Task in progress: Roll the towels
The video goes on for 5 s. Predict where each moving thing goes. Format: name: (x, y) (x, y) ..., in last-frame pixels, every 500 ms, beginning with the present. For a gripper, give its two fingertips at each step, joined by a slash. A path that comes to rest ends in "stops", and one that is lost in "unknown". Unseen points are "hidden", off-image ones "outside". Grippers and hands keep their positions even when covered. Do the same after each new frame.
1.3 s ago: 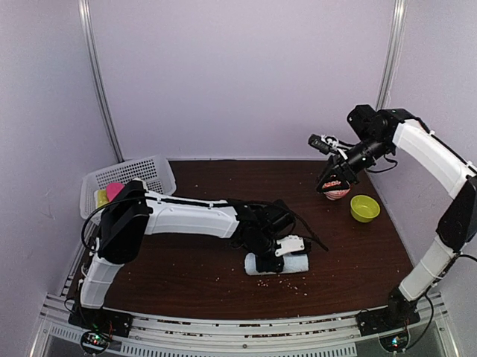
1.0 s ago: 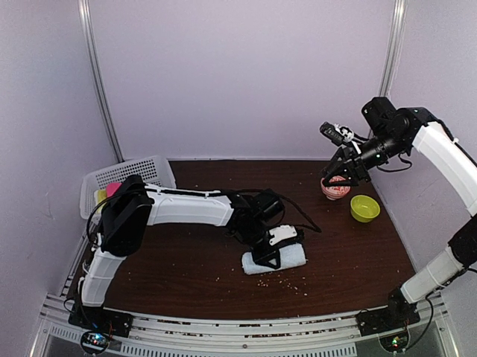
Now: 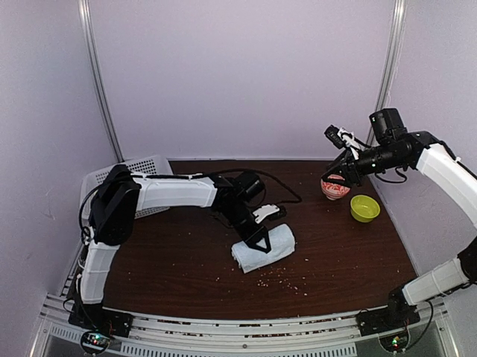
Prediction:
light blue rolled towel: (264, 248) (225, 198) (146, 155) (136, 175) (140, 184) (147, 188) (150, 188) (155, 187) stops
robot's left gripper: (265, 247)/(268, 250) (226, 192)/(230, 193) (146, 150)/(152, 150) (130, 171)/(135, 172) (134, 178)/(139, 180) (143, 187)/(148, 189) (150, 190)/(155, 191) (154, 190)/(164, 188) (150, 179)/(165, 175) (147, 163)/(161, 161) (140, 155)/(163, 159)
robot's right gripper: (323, 178)/(327, 170) (318, 198)/(323, 192) (316, 204)/(320, 197) (315, 207)/(319, 201) (314, 212)/(318, 206) (313, 215)/(317, 209) (313, 219)/(317, 213) (313, 221)/(317, 215) (314, 219)/(318, 212) (324, 171)/(337, 162) (357, 132)/(380, 135)

